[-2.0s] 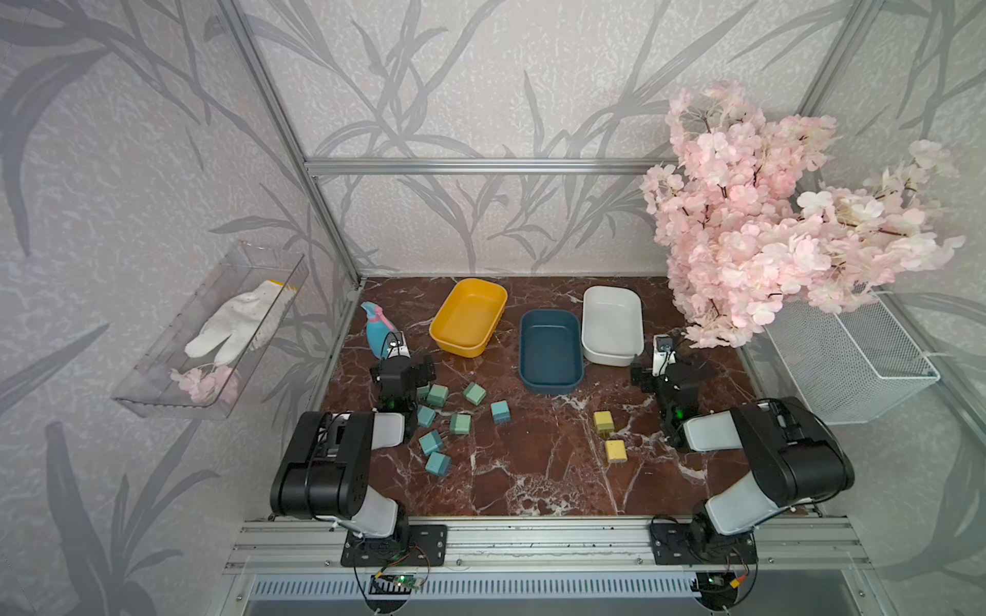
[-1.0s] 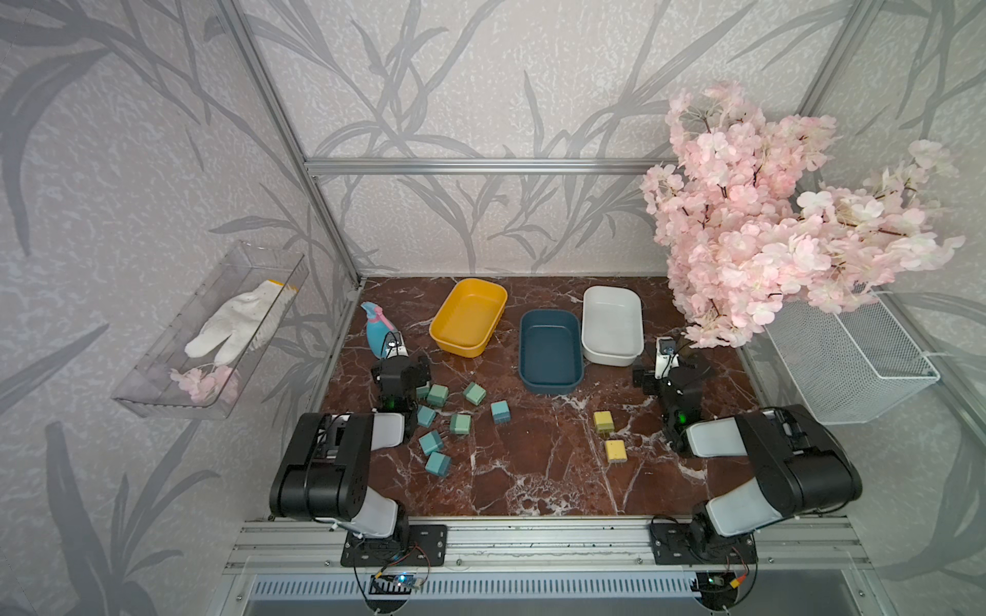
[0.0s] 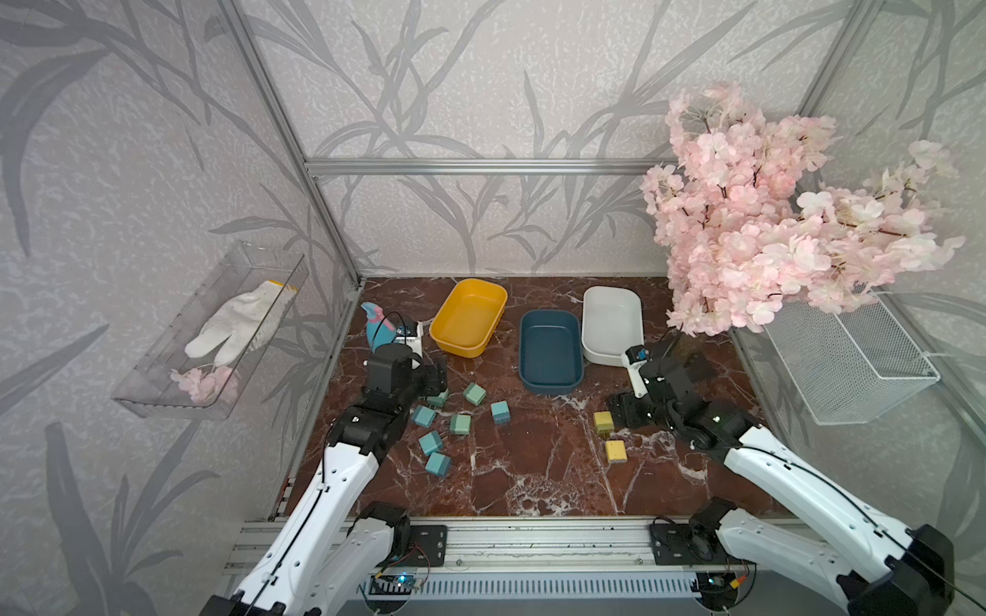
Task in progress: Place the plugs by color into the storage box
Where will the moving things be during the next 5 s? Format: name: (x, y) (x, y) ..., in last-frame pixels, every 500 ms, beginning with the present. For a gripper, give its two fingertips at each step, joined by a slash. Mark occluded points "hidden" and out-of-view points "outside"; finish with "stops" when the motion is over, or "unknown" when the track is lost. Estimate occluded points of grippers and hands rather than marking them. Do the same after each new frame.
yellow plug: (604, 420) (604, 420) hidden hidden hidden hidden hidden (596, 342) stops
robot's left gripper: (416, 358)/(445, 358) (453, 379)/(478, 384) (459, 379)/(484, 384) (464, 375)/(488, 380) (465, 373)/(490, 379) (479, 365)/(503, 375) (508, 368)/(530, 381) (535, 371)/(555, 389) (553, 392)/(569, 422) (556, 427)/(569, 457) (537, 420)/(558, 440)
robot's right gripper: (608, 400)/(637, 393) (603, 424)/(631, 419) (597, 431)/(621, 426) (592, 426)/(612, 422) (603, 418)/(620, 414) (599, 346)/(616, 342) (588, 332)/(605, 329) (590, 336)/(611, 333) (594, 362)/(625, 356) (618, 446)/(650, 444) (616, 459)/(647, 458)

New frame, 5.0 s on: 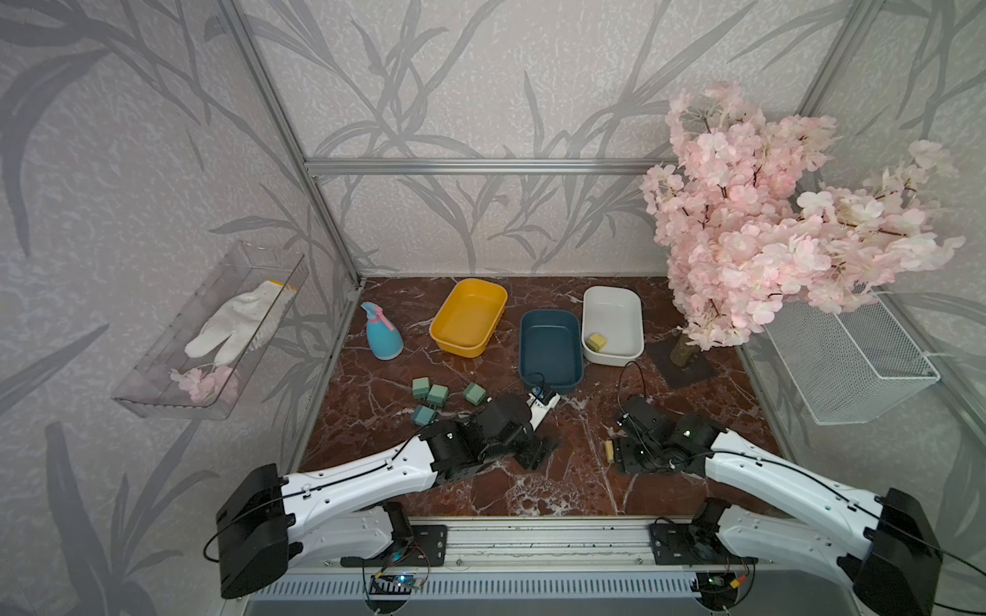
robot's left gripper: (537, 420)/(558, 440) (511, 407)/(537, 422) (513, 409)/(538, 424) (515, 408)/(540, 424) (517, 409)/(541, 425) (517, 409)/(541, 425) (525, 387)/(550, 404) (532, 346)/(556, 362) (534, 348)/(556, 364) (533, 347)/(556, 362) (520, 337)/(545, 350)
robot's right gripper: (616, 459)/(647, 458) (607, 453)/(636, 452) (602, 457)/(628, 456) (608, 451)/(629, 449) (599, 455)/(625, 453) (602, 453)/(620, 450) (589, 390)/(608, 387) (591, 337)/(608, 335) (602, 333)/(618, 332) stops

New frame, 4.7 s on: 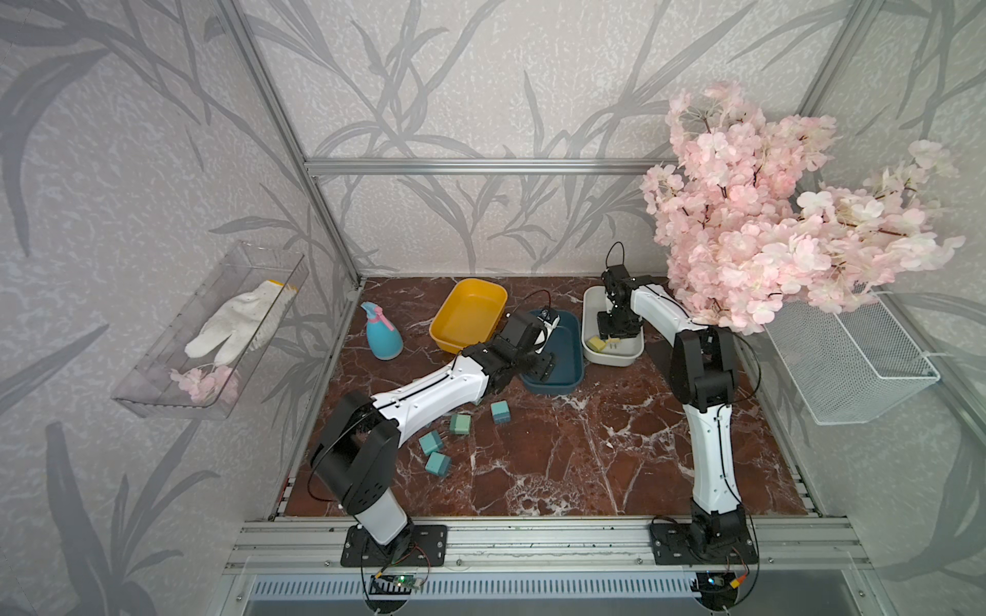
robot's left gripper: (531, 344)/(555, 359) (505, 332)/(533, 344) (453, 356)/(482, 359) (441, 381)/(470, 375) (452, 390)/(479, 383) (461, 394)/(485, 387) (465, 392)/(483, 388) (463, 398)/(482, 394) (461, 385)/(477, 383) (460, 303)/(477, 304) (466, 311)/(480, 312)
robot's right gripper: (603, 338)/(621, 337) (590, 321)/(610, 318) (540, 369)/(560, 361) (543, 383)/(562, 377) (544, 391)/(563, 384) (543, 398)/(561, 390) (544, 394)/(561, 386) (543, 393)/(560, 385) (545, 389)/(563, 381) stops

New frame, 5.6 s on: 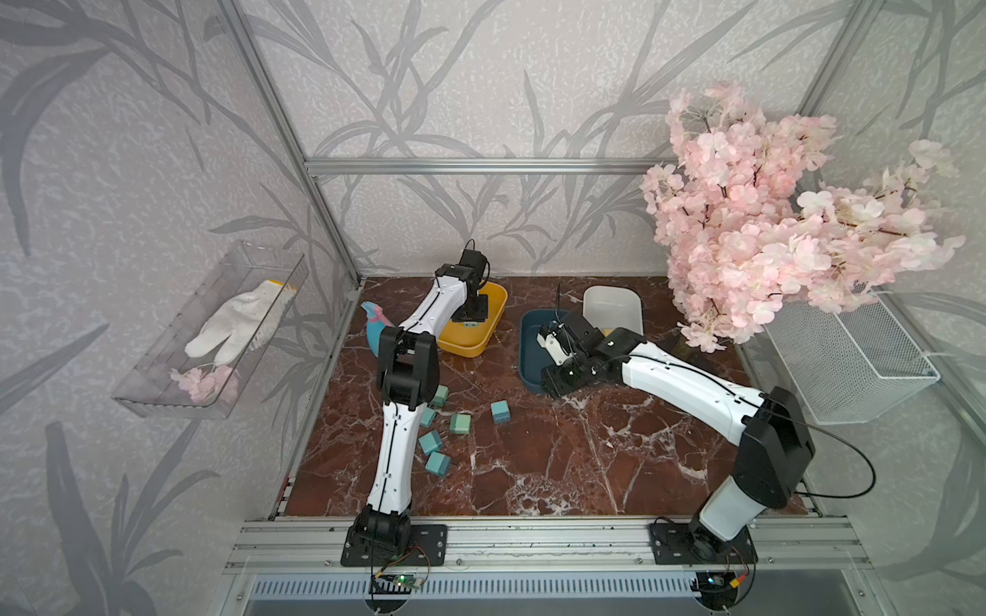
robot's left gripper: (465, 318)/(478, 318) (460, 326)/(480, 326) (444, 304)/(470, 302) (410, 365)/(439, 361) (415, 386)/(443, 384) (422, 390)/(450, 391) (404, 389)/(435, 388) (403, 389)/(434, 389) (418, 391)/(447, 392) (429, 384)/(457, 385) (431, 386)/(459, 387)
robot's right gripper: (543, 388)/(561, 380) (537, 380)/(555, 373) (509, 387)/(527, 376) (498, 410)/(518, 400) (495, 429)/(515, 419) (486, 422)/(510, 411) (492, 419)/(513, 411) (493, 421)/(510, 415) (503, 406)/(520, 400) (534, 365)/(551, 362) (538, 362)/(554, 359)

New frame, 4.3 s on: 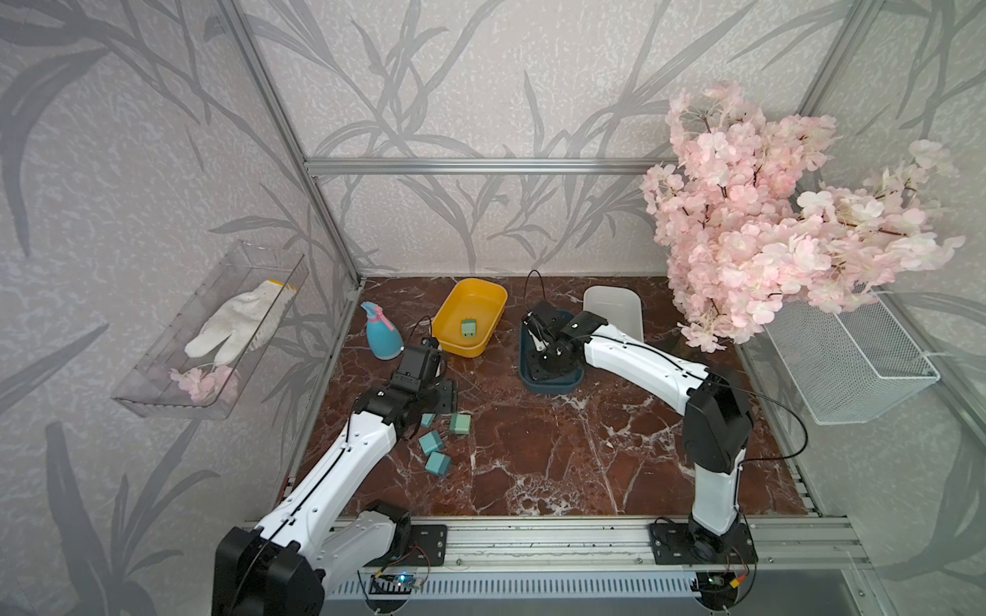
robot's left gripper: (426, 391)/(455, 392) (431, 385)/(458, 386) (433, 387)/(460, 387) (435, 403)/(461, 399) (445, 415)/(467, 411) (453, 420)/(473, 419) (449, 427)/(469, 426) (449, 424)/(467, 423) (453, 361)/(471, 361) (451, 324)/(467, 324) (451, 318)/(465, 318)
robot's right gripper: (529, 375)/(546, 372) (537, 360)/(552, 357) (536, 362)/(557, 358) (537, 349)/(559, 346) (537, 376)/(559, 374) (537, 375)/(559, 372) (537, 377)/(558, 374) (541, 366)/(562, 364) (543, 359)/(566, 355) (532, 360)/(553, 356) (527, 362)/(547, 358)

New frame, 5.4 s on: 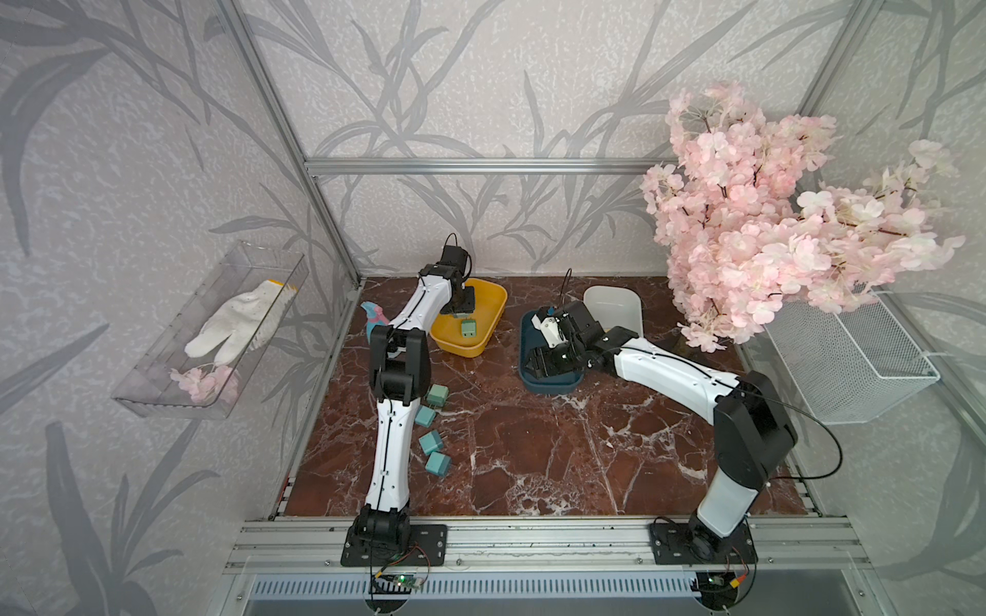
blue plug: (437, 464) (437, 464) (437, 464) (437, 464) (437, 464) (437, 464) (437, 463) (437, 462) (437, 461) (460, 447) (508, 403)
robot's left gripper: (455, 308)/(469, 307) (456, 309)/(477, 308) (446, 294)/(470, 292) (396, 386)/(423, 380) (366, 403)/(401, 389) (366, 406)/(399, 388) (370, 404)/(401, 385) (373, 403)/(404, 385) (375, 401)/(406, 383) (386, 401)/(415, 386) (396, 398)/(425, 386)
robot's right gripper: (523, 368)/(542, 363) (516, 360)/(535, 355) (505, 371)/(524, 363) (461, 419)/(480, 403) (438, 462)/(456, 442) (436, 474)/(453, 449) (432, 476)/(448, 450) (432, 474)/(446, 452) (439, 473)/(450, 455) (453, 464)/(465, 446) (521, 400)/(536, 388)

